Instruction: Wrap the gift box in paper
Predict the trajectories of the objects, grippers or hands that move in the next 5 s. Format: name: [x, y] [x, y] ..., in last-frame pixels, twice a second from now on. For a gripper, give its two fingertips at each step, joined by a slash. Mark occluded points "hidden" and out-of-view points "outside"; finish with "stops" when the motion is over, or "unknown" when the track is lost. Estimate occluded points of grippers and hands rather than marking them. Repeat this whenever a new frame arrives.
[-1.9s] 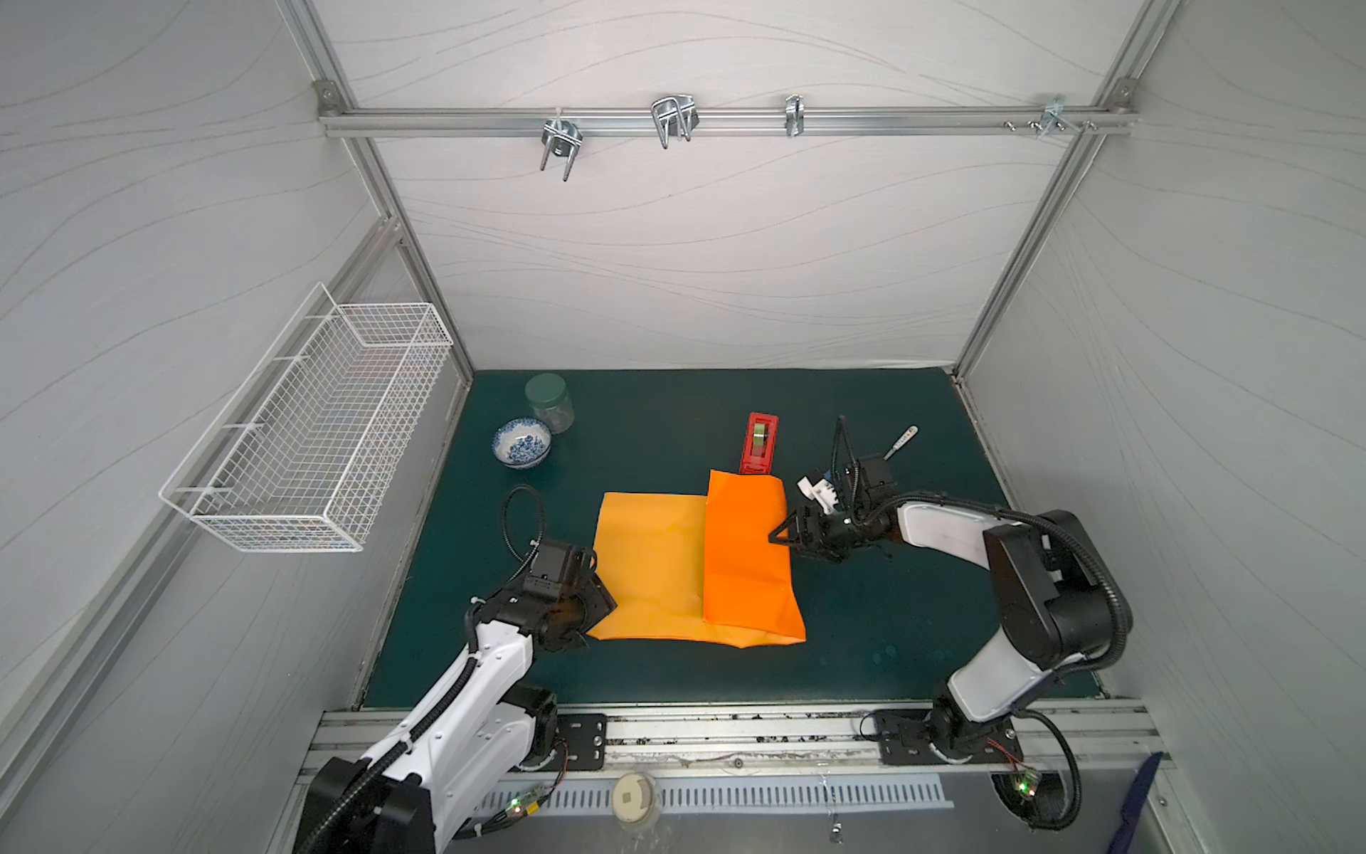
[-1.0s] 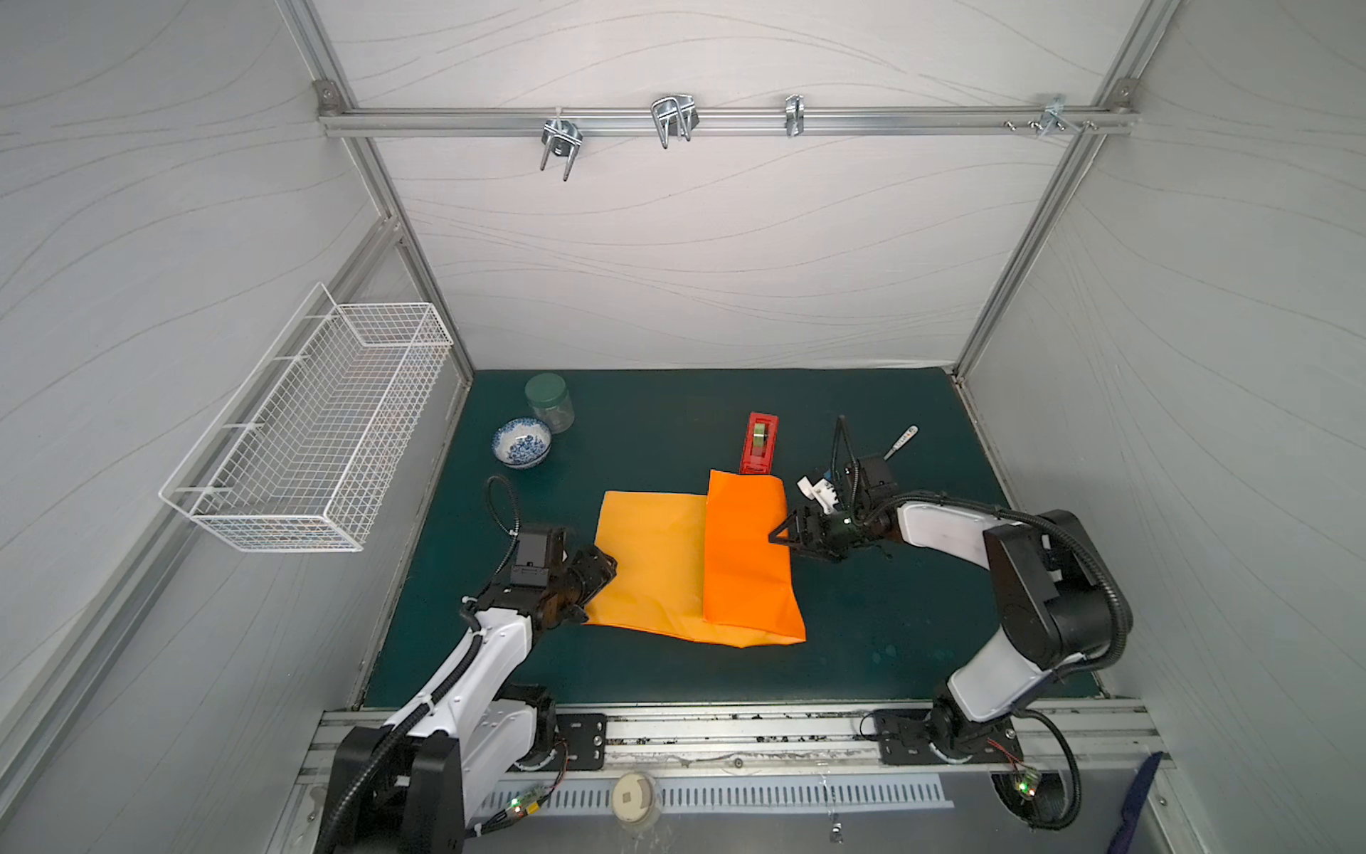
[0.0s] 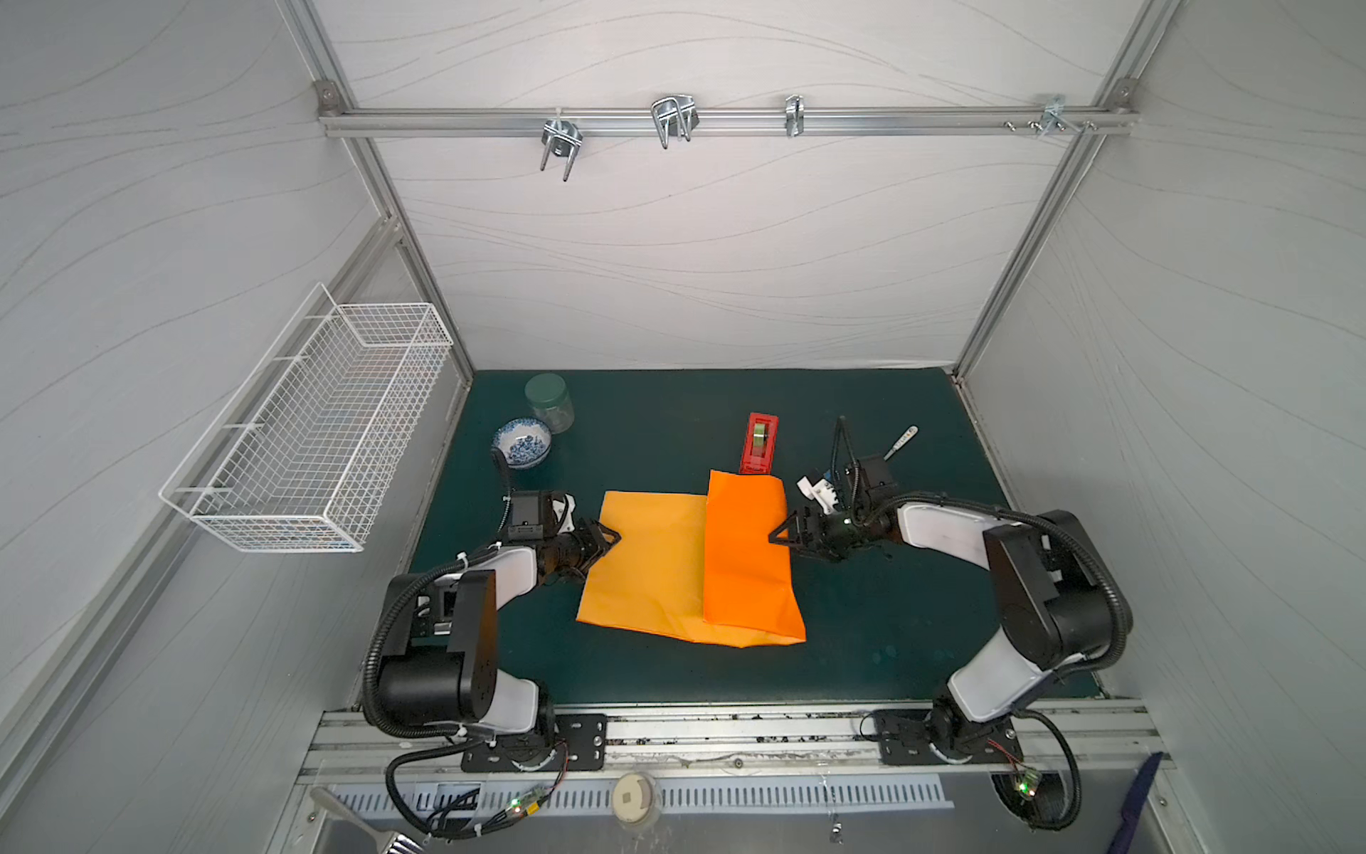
orange wrapping paper: [698, 564] [698, 564] [698, 562] [701, 557] [714, 554] [730, 557] [738, 560] stops
left gripper: [619, 534]/[619, 542] [618, 536]/[618, 544] [618, 534]/[618, 540] [630, 518]/[630, 525] [664, 509]/[664, 515] [703, 516]/[702, 523] [734, 528]/[732, 534] [760, 536]/[758, 542] [773, 543]/[771, 550] stops

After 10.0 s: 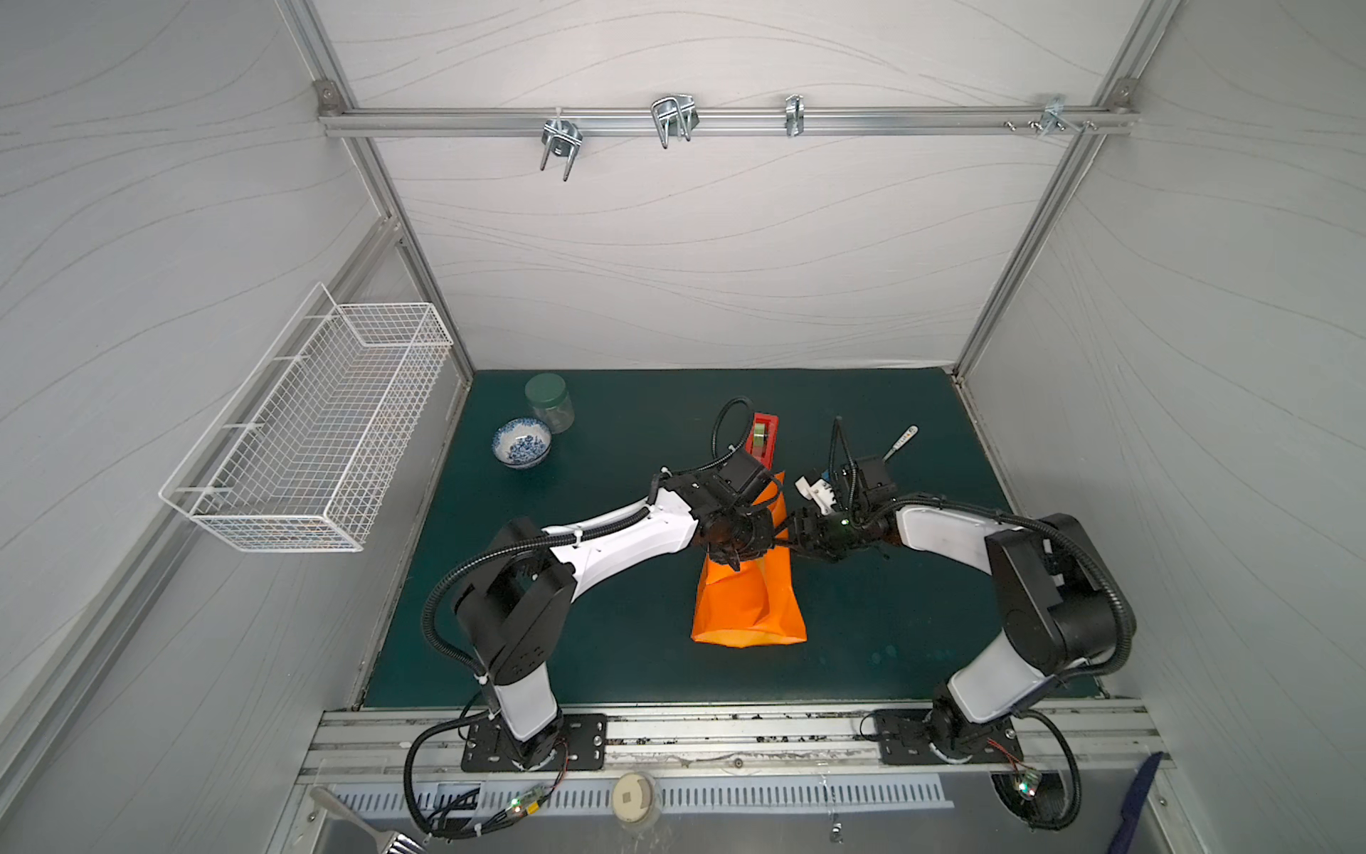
right gripper: [768, 534]/[768, 540] [768, 534]/[768, 540] [768, 534]/[768, 540] [768, 534]/[768, 540] [768, 534]/[768, 540] [768, 534]/[768, 540] [768, 534]/[768, 540] [768, 534]/[768, 540] [775, 527]/[775, 533] [786, 515]/[787, 521] [794, 504]/[795, 511]

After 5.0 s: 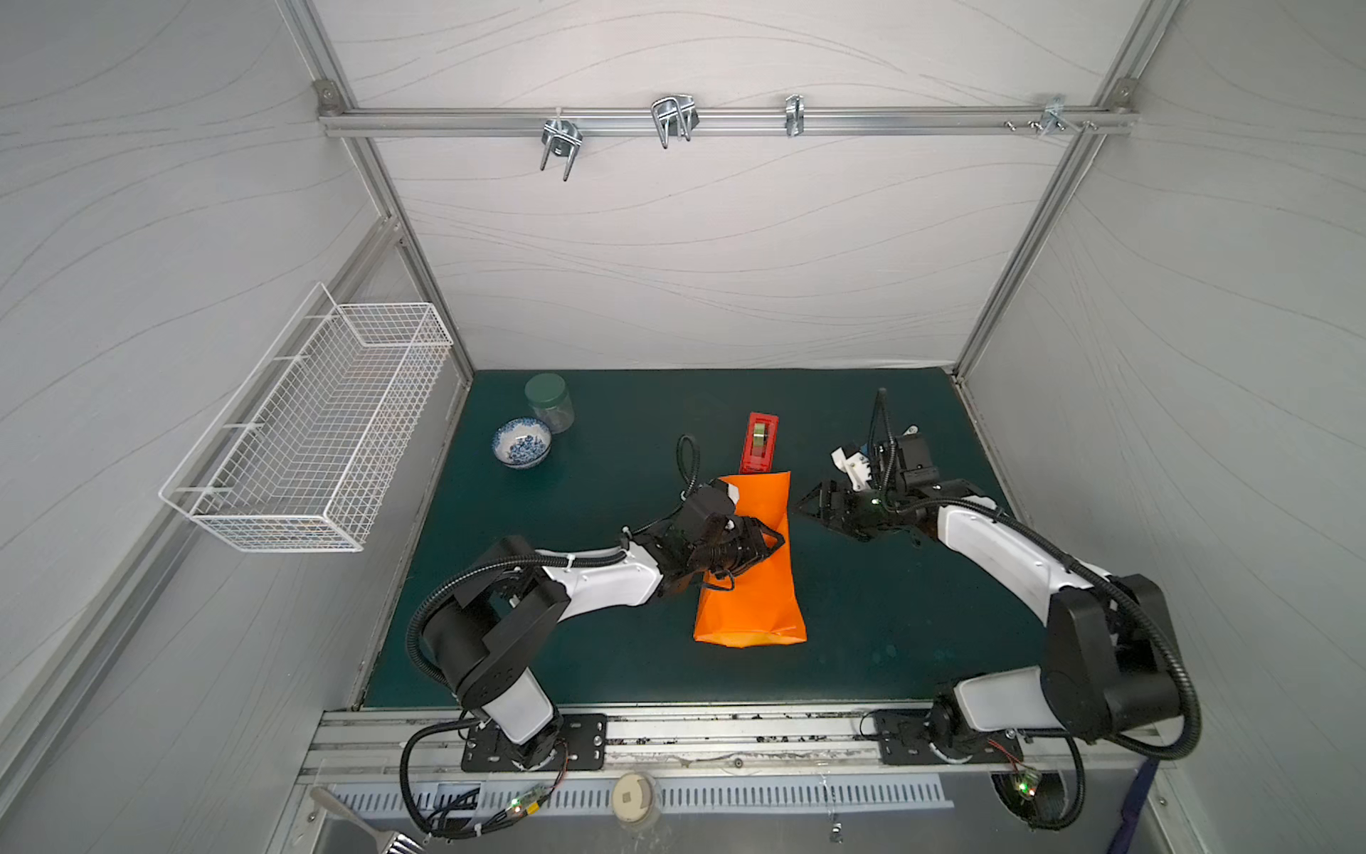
left gripper: [783, 536]/[781, 542] [788, 534]/[785, 540] [790, 536]/[788, 542] [750, 536]/[748, 545] [736, 542]/[734, 551] [740, 544]/[738, 553] [736, 548]/[734, 556] [720, 550]/[716, 560] [712, 551]/[709, 562] [707, 544]/[705, 555] [708, 539]/[706, 550]
right gripper: [796, 504]/[798, 510] [768, 519]/[771, 525] [766, 523]/[768, 529] [766, 523]/[768, 529] [766, 523]/[768, 529] [765, 522]/[765, 528] [755, 530]/[755, 537] [736, 531]/[736, 537] stops

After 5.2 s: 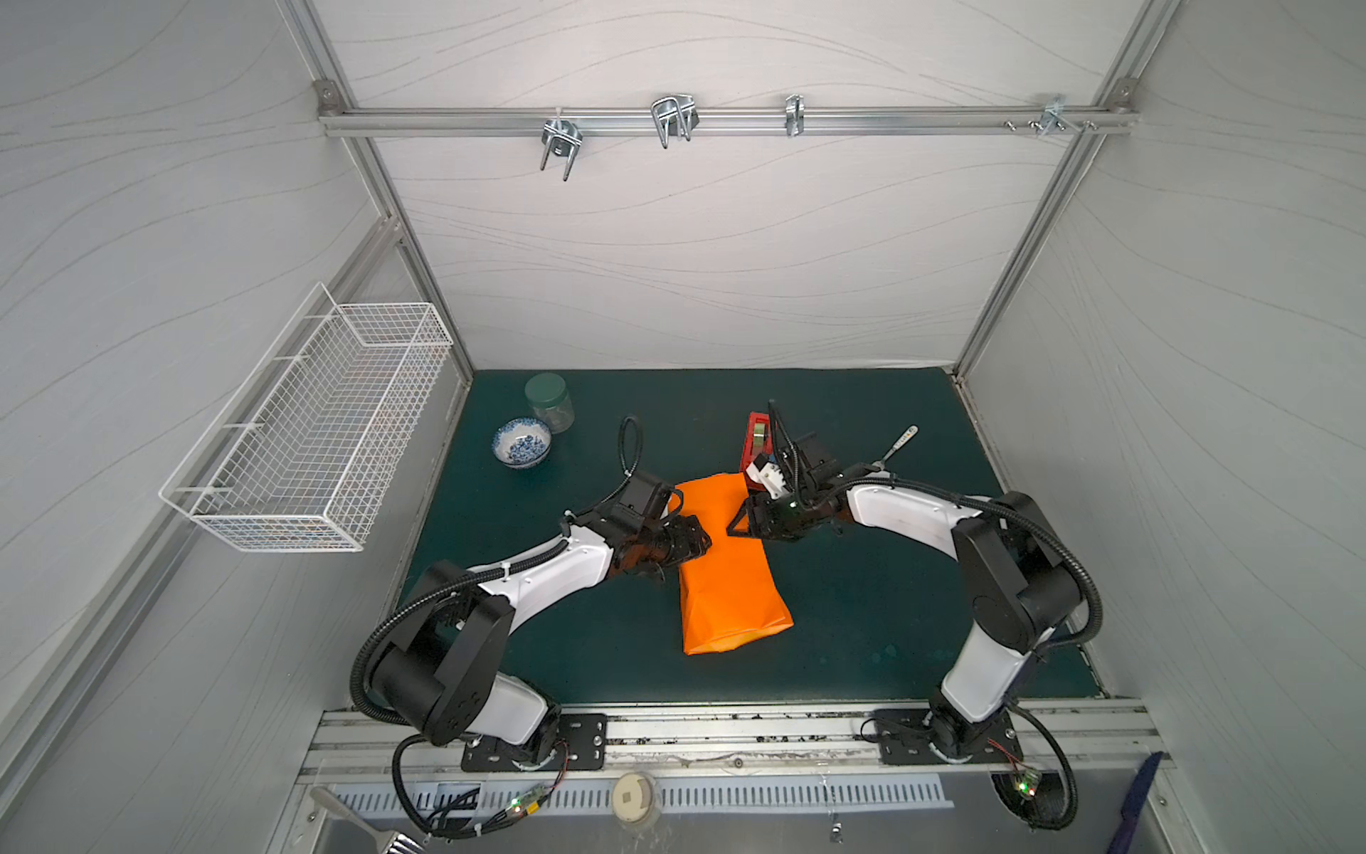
piece of clear tape: hidden hidden hidden hidden hidden [756, 448] [758, 457] [753, 474] [753, 478] stops
right gripper: [728, 527]/[728, 534] [775, 453]/[777, 459] [756, 444]/[758, 450] [749, 448]/[753, 457] [751, 450]/[753, 457] [749, 443]/[752, 448] [753, 457]/[753, 461] [749, 474]/[749, 478] [749, 478]/[749, 483] stops

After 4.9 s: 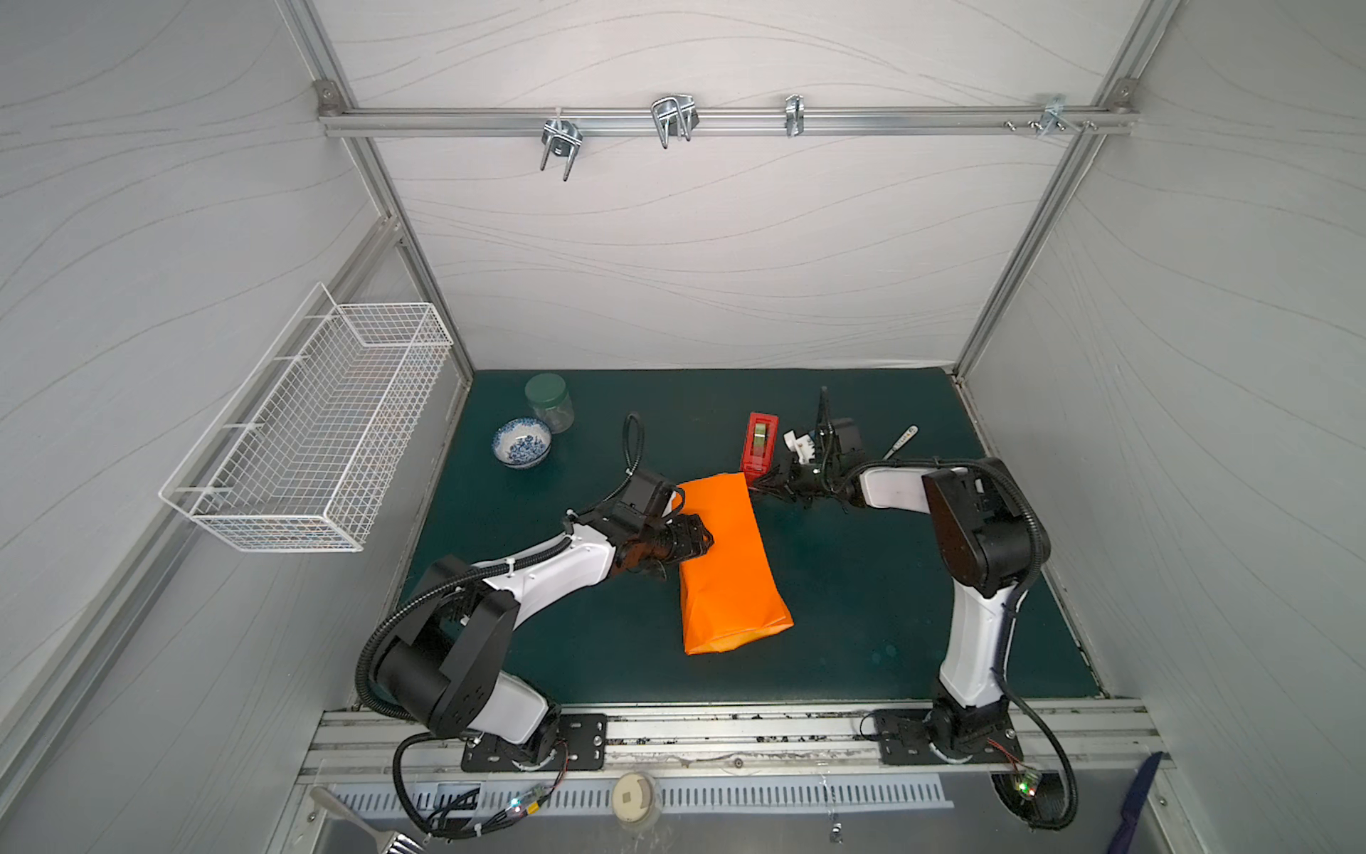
piece of clear tape: [753, 485] [766, 497] [781, 489] [772, 502] [762, 515] [762, 518] [762, 521] [764, 519] [764, 519] [761, 519] hidden
right gripper: [749, 485]/[749, 489] [766, 497]/[766, 502] [783, 487]/[783, 491] [773, 501]/[773, 507] [762, 515]/[762, 523] [764, 509]/[755, 546] [764, 508]/[753, 553] [769, 513]/[760, 550] [786, 497]/[788, 528] [756, 507]/[763, 530] [739, 521]/[749, 542]

